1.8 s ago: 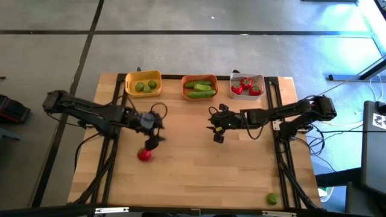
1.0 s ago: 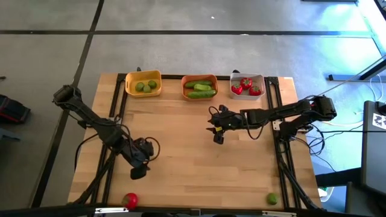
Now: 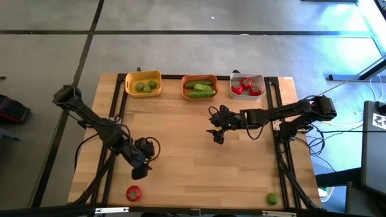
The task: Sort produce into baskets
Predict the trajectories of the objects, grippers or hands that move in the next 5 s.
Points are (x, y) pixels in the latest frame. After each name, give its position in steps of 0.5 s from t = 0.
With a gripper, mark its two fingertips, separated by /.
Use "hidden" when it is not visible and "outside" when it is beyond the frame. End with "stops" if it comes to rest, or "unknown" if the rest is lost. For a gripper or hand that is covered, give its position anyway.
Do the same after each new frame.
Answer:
red tomato: (134, 193) (129, 200) (127, 201) (125, 198) (125, 197) (126, 200) (129, 198) (129, 198) (131, 194) (140, 172) (157, 146)
robot's left gripper: (151, 160)/(151, 169) (152, 157)/(153, 167) (157, 156)/(156, 172) (157, 160)/(159, 173) (161, 172)/(161, 186) (140, 181)/(140, 198) (129, 190)/(129, 207) (126, 190)/(126, 207) (123, 189)/(124, 202) (133, 168)/(137, 179) (155, 140)/(159, 152)

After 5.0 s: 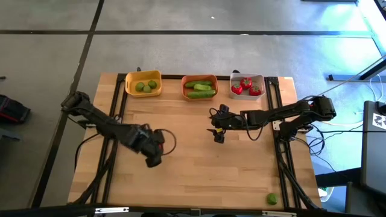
red tomato: (157, 146) (172, 139) (174, 142) (171, 142) (166, 139) (170, 137) (172, 134) (177, 131) (181, 130) (189, 123) (203, 113)
robot's left gripper: (155, 140)/(159, 152) (166, 134)/(168, 145) (167, 135)/(170, 148) (167, 133)/(169, 147) (154, 135)/(157, 148) (160, 132)/(164, 143) (161, 128)/(166, 139) (162, 124)/(168, 135) stops
robot's right gripper: (207, 128)/(210, 118) (207, 130)/(209, 120) (206, 130)/(208, 120) (205, 130)/(207, 120) (195, 133)/(197, 122) (177, 136)/(179, 123) (168, 137)/(170, 124) (171, 137)/(174, 125) (176, 135)/(179, 125) (182, 133)/(184, 124) (197, 121)/(199, 111)

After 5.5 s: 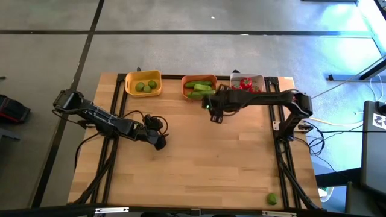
red tomato: (216, 103) (231, 92) (242, 87) (243, 88) (241, 89) stops
robot's right gripper: (215, 108)/(218, 98) (232, 91)/(238, 83) (240, 86)/(248, 81) (240, 88)/(248, 83) (238, 87)/(246, 82) (237, 87)/(248, 81) (240, 82)/(251, 75) (244, 89)/(255, 82) (244, 91)/(255, 84) (241, 103)/(250, 94) (239, 131)/(246, 121)

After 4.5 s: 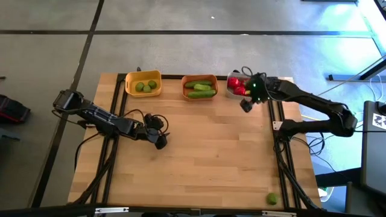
green lime: (272, 199) (272, 199) (272, 199) (272, 199) (272, 199) hidden hidden hidden hidden (227, 153) (216, 144)
robot's left gripper: (164, 123)/(170, 134) (168, 123)/(173, 134) (168, 123)/(173, 134) (169, 123)/(172, 134) (169, 122)/(172, 135) (169, 122)/(172, 135) (169, 122)/(172, 135) (169, 123)/(172, 135) (170, 122)/(173, 135) (178, 120)/(180, 133) (184, 122)/(184, 136)
robot's right gripper: (241, 103)/(250, 94) (239, 131)/(246, 121) (243, 156)/(251, 146) (238, 172)/(245, 162) (250, 187)/(259, 177) (266, 198)/(272, 189) (270, 202)/(275, 194) (272, 202)/(276, 196) (253, 194)/(256, 189) (230, 161)/(232, 157) (214, 137)/(216, 133)

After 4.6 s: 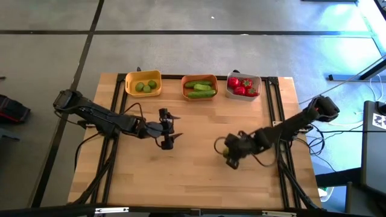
green lime: (227, 153) (213, 142) (198, 132) (190, 127) (187, 128) (186, 126) (185, 123) (185, 120) hidden hidden hidden
robot's left gripper: (180, 119)/(182, 133) (184, 123)/(184, 137) (186, 122)/(186, 137) (187, 121)/(188, 136) (187, 121)/(188, 135) (187, 124)/(188, 133) (187, 124)/(188, 133) (185, 118)/(187, 126) (174, 97)/(179, 103) (158, 79)/(165, 83) (147, 71)/(154, 74)
robot's right gripper: (227, 156)/(229, 151) (210, 134)/(211, 129) (196, 129)/(197, 124) (191, 128)/(191, 124) (189, 128)/(189, 124) (188, 129)/(188, 124) (198, 133)/(199, 124) (221, 131)/(225, 124) (223, 130)/(227, 123) (222, 130)/(226, 123) (220, 130)/(224, 123)

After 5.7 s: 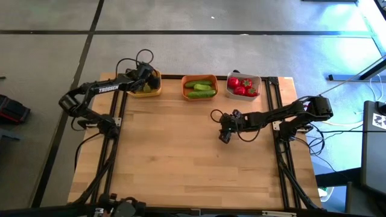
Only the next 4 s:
robot's left gripper: (142, 74)/(150, 77) (147, 74)/(156, 78) (170, 88)/(172, 91) (176, 110)/(176, 110) (174, 114)/(174, 114) (172, 117)/(172, 117) (161, 117)/(161, 117) (155, 117)/(155, 117) (152, 116)/(152, 116)
robot's right gripper: (220, 130)/(224, 123) (219, 129)/(223, 122) (214, 129)/(216, 124) (218, 129)/(218, 128) (229, 128)/(229, 127) (236, 127)/(236, 126) (239, 124)/(239, 123) (241, 120)/(241, 120) (241, 119)/(241, 118)

